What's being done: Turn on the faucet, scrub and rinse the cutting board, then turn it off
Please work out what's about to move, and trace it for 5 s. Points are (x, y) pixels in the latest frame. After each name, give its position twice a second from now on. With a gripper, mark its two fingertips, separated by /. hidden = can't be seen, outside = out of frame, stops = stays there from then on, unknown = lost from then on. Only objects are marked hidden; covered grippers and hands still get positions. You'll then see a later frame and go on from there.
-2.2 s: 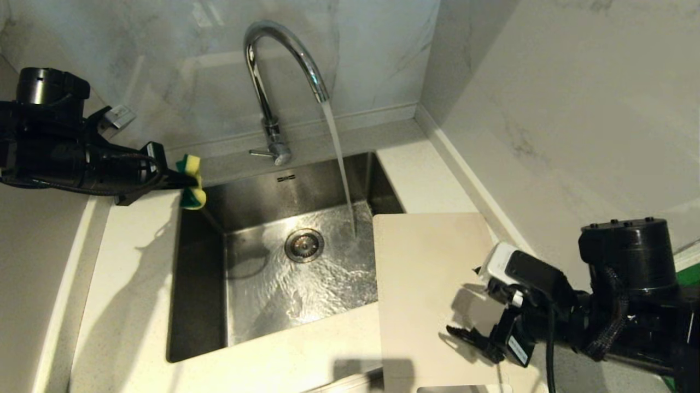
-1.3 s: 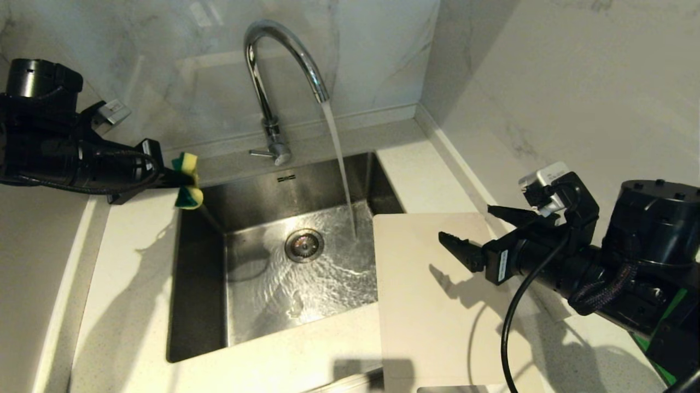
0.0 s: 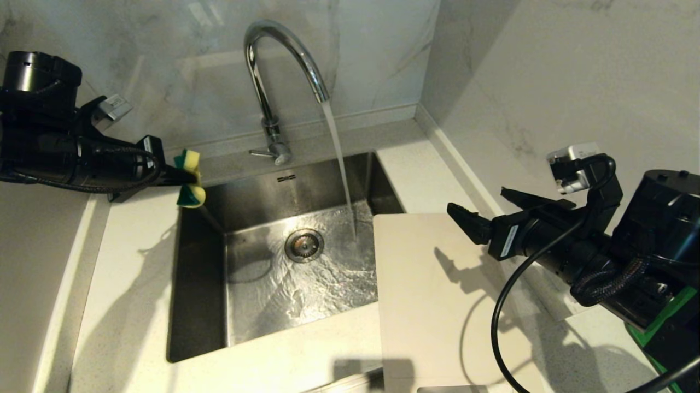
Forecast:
robot's right gripper: (450, 210)/(504, 198) (453, 207)/(508, 199) (454, 210)/(509, 202) (455, 211)/(510, 203) (452, 213)/(507, 205) (457, 212)/(513, 206) (464, 207)/(524, 203) (473, 196)/(518, 194) (497, 201)/(499, 201) (519, 233)/(520, 233) (543, 330)/(544, 330)

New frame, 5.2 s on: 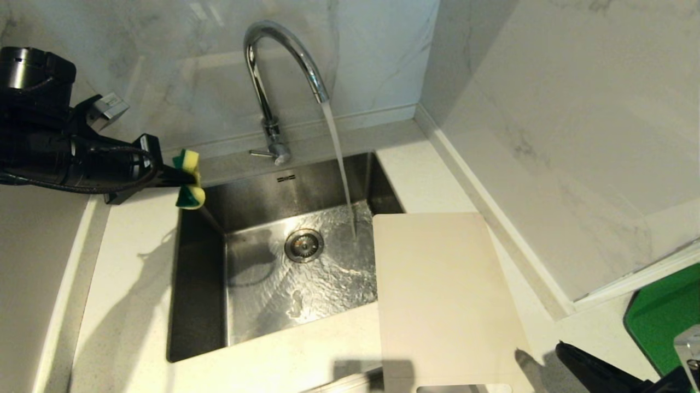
yellow and green sponge: (188, 179) (186, 180) (184, 181) (182, 182) (180, 183) (181, 184) (183, 183) (185, 181) (176, 185) (151, 198) (129, 220)
robot's left gripper: (189, 186)/(189, 185) (188, 185)/(189, 185) (186, 188)/(187, 187) (182, 188)/(183, 188) (181, 190)/(182, 190) (182, 191)/(183, 190) (182, 192)/(183, 191) (185, 195)/(186, 195) (188, 188)/(189, 187) (182, 185)/(182, 185) (123, 228)/(124, 228)
robot's right gripper: (560, 349)/(561, 348) (607, 381)/(608, 381) outside outside outside outside outside outside outside outside outside

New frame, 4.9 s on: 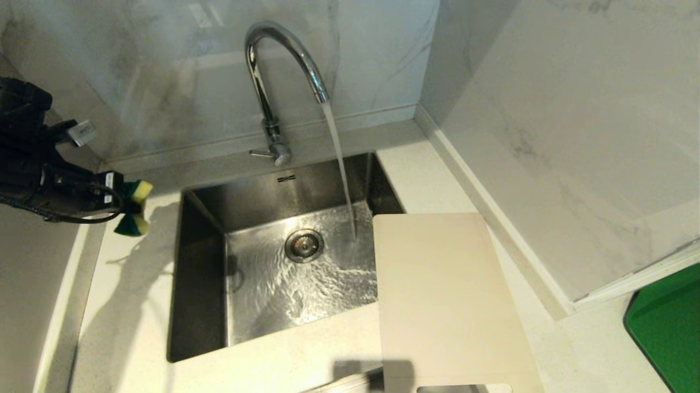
yellow and green sponge: (132, 207) (120, 255) (107, 302) (115, 306) (122, 309) stops
robot's left gripper: (135, 215)/(136, 215) (99, 279)/(100, 279) (107, 308)/(108, 308) (107, 310)/(114, 309) (90, 315)/(126, 305) (110, 265)/(133, 256) (174, 196)/(174, 195) (239, 153)/(240, 153) (265, 143)/(265, 143) (279, 154)/(280, 154) (283, 163)/(283, 163)

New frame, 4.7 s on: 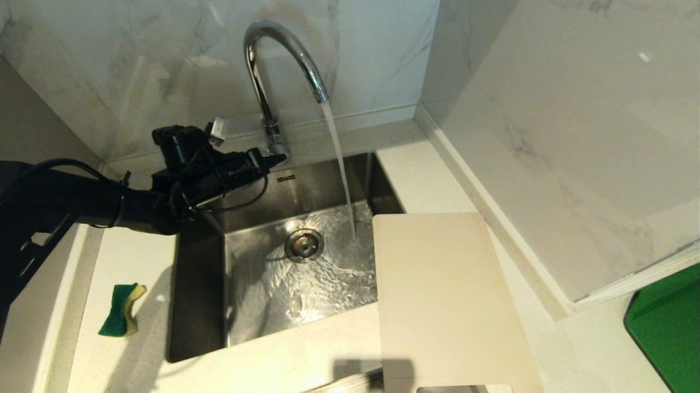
robot's left gripper: (283, 160)/(283, 160) (283, 161)/(283, 161) (275, 151)/(275, 151) (272, 150)/(272, 150) (262, 149)/(263, 149) (260, 146)/(260, 145) (270, 152)/(271, 152) (230, 144)/(230, 143) (117, 119)/(118, 118) (53, 113)/(54, 113) (25, 230)/(26, 229)

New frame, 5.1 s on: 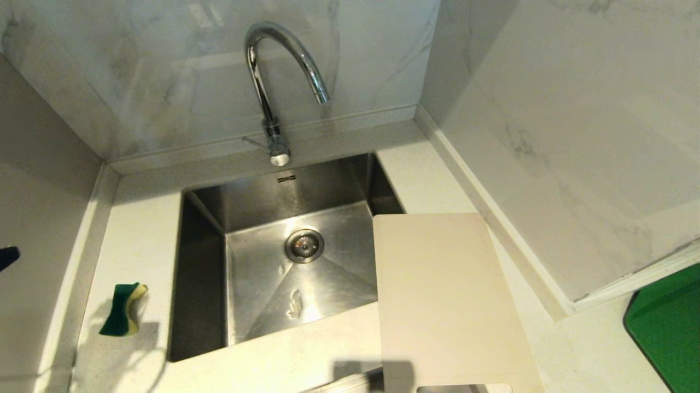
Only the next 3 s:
robot's left gripper: (13, 260)/(14, 260) (17, 358)/(19, 358) outside outside outside stops

